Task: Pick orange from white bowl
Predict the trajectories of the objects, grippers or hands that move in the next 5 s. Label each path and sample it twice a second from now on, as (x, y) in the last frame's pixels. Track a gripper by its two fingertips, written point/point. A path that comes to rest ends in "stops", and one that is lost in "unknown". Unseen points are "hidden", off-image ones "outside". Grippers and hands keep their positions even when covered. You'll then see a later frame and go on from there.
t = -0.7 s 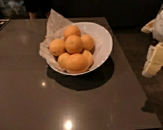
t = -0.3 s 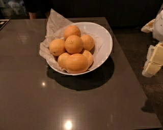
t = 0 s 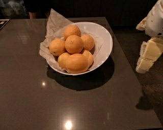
robot gripper: (140, 71)/(137, 28) (134, 68)/(131, 26) (122, 63)/(121, 23) (107, 57)/(108, 20) (92, 52)/(95, 16) (85, 52)/(87, 17) (79, 52)/(80, 18) (77, 51)/(78, 20) (75, 49)/(76, 23) (75, 48)/(76, 26) (74, 48)/(75, 29)

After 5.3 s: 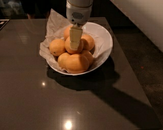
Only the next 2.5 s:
robot gripper: (74, 49)/(75, 30) (74, 51)/(75, 32) (74, 52)/(76, 35) (75, 52)/(76, 36) (76, 52)/(77, 36) (76, 52)/(77, 36)

